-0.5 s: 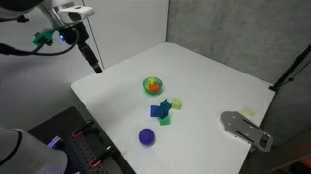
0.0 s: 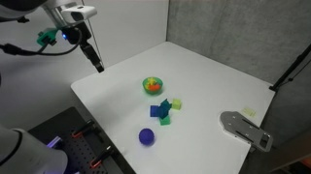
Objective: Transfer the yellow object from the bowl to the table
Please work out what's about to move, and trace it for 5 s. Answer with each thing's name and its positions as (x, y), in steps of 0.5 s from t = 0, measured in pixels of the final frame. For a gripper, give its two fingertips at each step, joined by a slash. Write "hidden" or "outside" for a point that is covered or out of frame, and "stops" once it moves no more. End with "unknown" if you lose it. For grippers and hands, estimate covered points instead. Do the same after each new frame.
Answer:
yellow spiky toy: (152, 82) (152, 82) (152, 82) (152, 82) (152, 82) (152, 82) (152, 82) (152, 82) (152, 81) (152, 81) (151, 74)
gripper: (101, 72)/(96, 66) (111, 64)/(105, 57) (124, 59)/(116, 53) (138, 63)/(128, 57) (145, 69)/(137, 63) (153, 73)/(144, 67) (157, 77)/(149, 71) (156, 81)/(150, 76) (154, 80)/(151, 78) (152, 78)/(152, 77) (152, 72)/(151, 72)

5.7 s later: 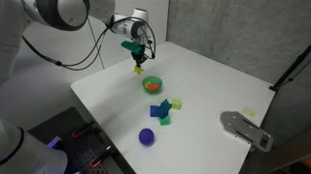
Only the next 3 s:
yellow spiky toy: (138, 70) (130, 80) (126, 86) (122, 92) stops
gripper: (139, 67)/(138, 67) (131, 77)/(130, 76) (129, 84)/(128, 84) (131, 87)/(125, 84) (137, 80)/(127, 75) (141, 74)/(131, 69) (142, 70)/(131, 63)

